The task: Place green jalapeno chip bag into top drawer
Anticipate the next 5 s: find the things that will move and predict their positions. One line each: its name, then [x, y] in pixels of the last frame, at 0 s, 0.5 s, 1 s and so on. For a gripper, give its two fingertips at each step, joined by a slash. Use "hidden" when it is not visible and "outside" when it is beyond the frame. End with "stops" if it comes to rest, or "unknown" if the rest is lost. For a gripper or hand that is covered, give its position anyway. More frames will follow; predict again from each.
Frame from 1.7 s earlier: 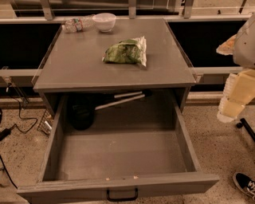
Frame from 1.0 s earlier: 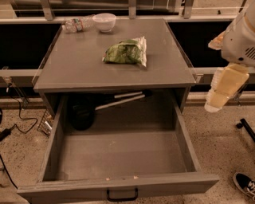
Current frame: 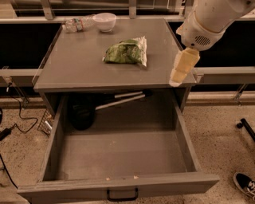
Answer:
robot gripper with tan fingers: [174, 84]/[177, 32] [166, 79]/[170, 29] [159, 77]/[164, 29] [152, 75]/[158, 30] [143, 72]/[149, 31] [136, 69]/[143, 29] [131, 67]/[137, 30] [127, 65]/[133, 32] [127, 63]/[131, 36] [127, 60]/[130, 41] [127, 56]/[130, 45]

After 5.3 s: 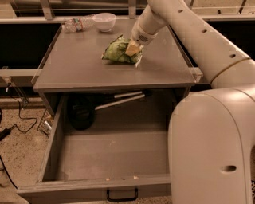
green jalapeno chip bag: [123, 51] [125, 51] [127, 51] [129, 51] [134, 51] [145, 44] [147, 42] [148, 41] [148, 40] [145, 47] [139, 63]
robot gripper with tan fingers: [127, 54]/[129, 46] [129, 54]/[131, 47] [131, 55]/[133, 47] [134, 55]/[136, 47] [138, 55]/[141, 47] [150, 49]/[152, 40] [153, 47]/[155, 39] [153, 46]/[156, 37] [153, 45]/[156, 36] [151, 52]/[155, 42] [146, 68]/[149, 58]

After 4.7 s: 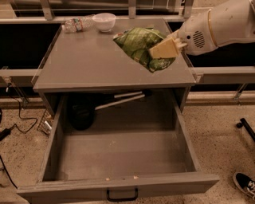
green jalapeno chip bag: [144, 49] [136, 70] [132, 86] [131, 101] [128, 115] [125, 125] [124, 131] [123, 140] [122, 146] [121, 150] [121, 152]
robot gripper with tan fingers: [151, 54]/[154, 44] [143, 75]/[147, 65] [140, 91]/[144, 81] [138, 106]/[141, 96] [135, 120]/[138, 110] [133, 130]/[136, 120] [131, 136]/[135, 127] [130, 145]/[133, 136] [129, 151]/[132, 142] [128, 155]/[131, 146] [127, 157]/[130, 148]

